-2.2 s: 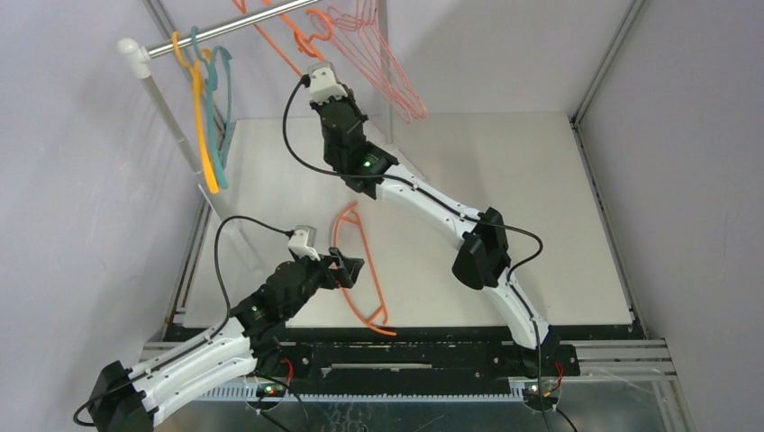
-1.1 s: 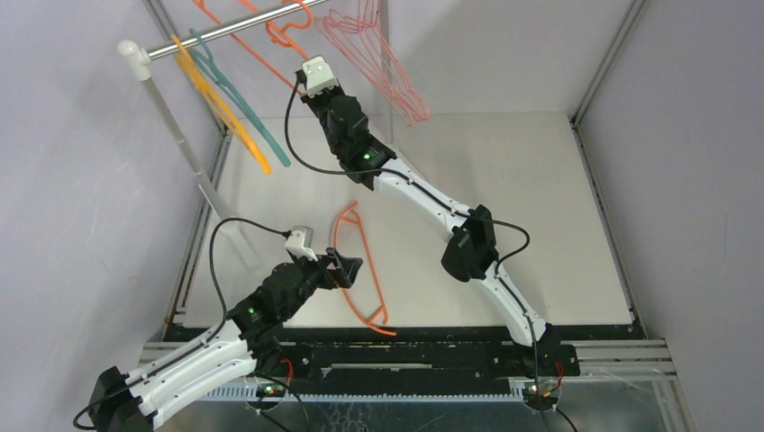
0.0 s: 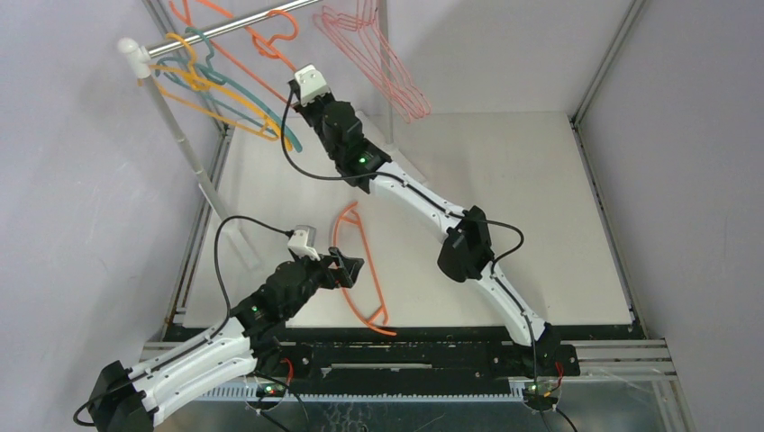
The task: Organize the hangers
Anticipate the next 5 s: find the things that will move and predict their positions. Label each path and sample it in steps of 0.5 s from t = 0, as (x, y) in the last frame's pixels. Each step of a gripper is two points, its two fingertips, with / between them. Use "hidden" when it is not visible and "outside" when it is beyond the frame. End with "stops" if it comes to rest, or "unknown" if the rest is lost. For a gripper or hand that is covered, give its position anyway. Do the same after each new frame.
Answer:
orange plastic hanger: (248, 50) (242, 48) (273, 51) (289, 59) (298, 66) (297, 71) (305, 74) (298, 72) (305, 73) (298, 72) (305, 73)
orange plastic hanger: (357, 270) (357, 270) (357, 270) (357, 270) (357, 270) (357, 270) (357, 270) (356, 268) (352, 258) (359, 217) (342, 213)
robot's left gripper: (334, 257)/(361, 259) (333, 255)/(361, 258) (331, 256)/(359, 258) (331, 258)/(359, 260) (323, 259)/(353, 260) (302, 260)/(333, 253) (304, 264)/(333, 255) (301, 264)/(330, 254) (303, 263)/(328, 254) (307, 264)/(329, 257) (320, 256)/(340, 248)
robot's right gripper: (306, 87)/(308, 86) (305, 81)/(308, 79) (300, 81)/(312, 75) (294, 124)/(326, 106) (329, 145)/(367, 126) (358, 231)/(385, 211) (356, 311)/(370, 292) (355, 317)/(361, 310) (358, 306)/(358, 306) (362, 254)/(362, 254) (349, 256)/(349, 256)

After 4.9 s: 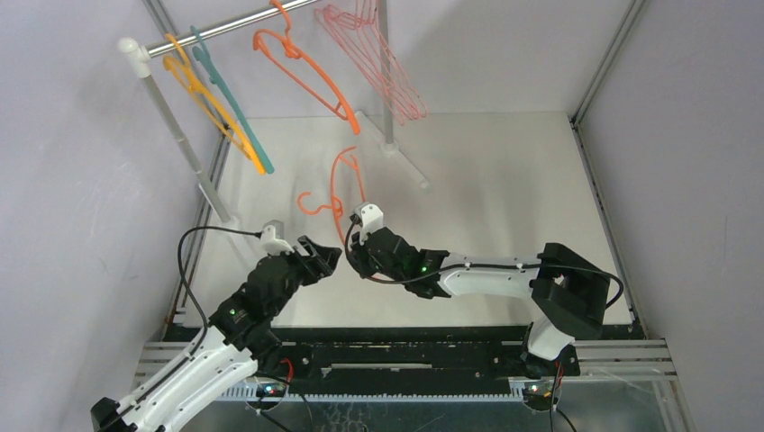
orange plastic hanger: (306, 73) (298, 72) (302, 72) (306, 72) (306, 72) (306, 71) (304, 70) (298, 72) (293, 77) stops
orange plastic hanger: (344, 211) (327, 224) (325, 211) (311, 211) (299, 185) (288, 157) (276, 128) (267, 105) (258, 92) (247, 85) (250, 74)
robot's left gripper: (319, 257)/(339, 249) (326, 248)/(342, 242) (339, 236)/(340, 236) (316, 236)/(318, 235) (292, 191)/(294, 190) (286, 178)/(288, 177) (282, 148)/(284, 147) (270, 125)/(272, 124) (265, 121)/(268, 120) (258, 122)/(260, 121) (256, 94)/(259, 93)
robot's right gripper: (350, 256)/(350, 256) (337, 266)/(337, 266) (332, 268)/(333, 267) (355, 260)/(366, 252) (375, 246)/(386, 238) (389, 248)/(400, 240) (396, 248)/(407, 241) (405, 249)/(415, 243) (408, 253)/(418, 248) stops

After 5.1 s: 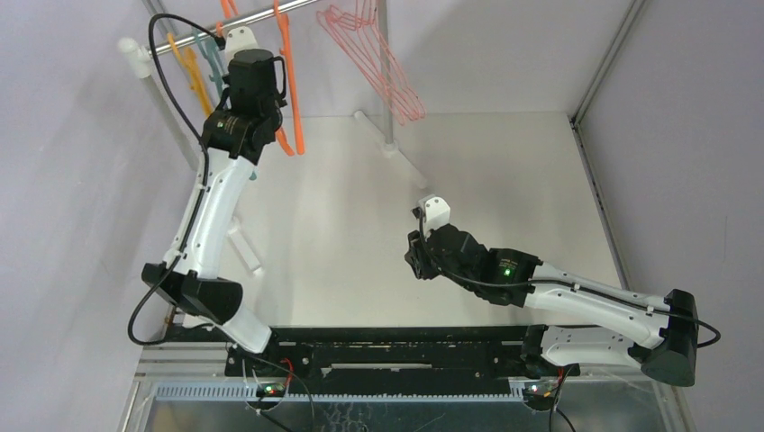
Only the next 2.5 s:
orange plastic hanger: (252, 72) (253, 67) (249, 74) (243, 98) stops
robot's left gripper: (258, 92)/(260, 91) (259, 88)/(261, 87) (256, 122)/(283, 112) (232, 121)/(271, 105) (250, 147)/(290, 135) (275, 204)/(314, 198)
robot's right gripper: (407, 255)/(417, 250) (410, 253)/(419, 248) (400, 259)/(432, 244) (400, 259)/(432, 243) (410, 264)/(442, 248) (417, 257)/(450, 244)

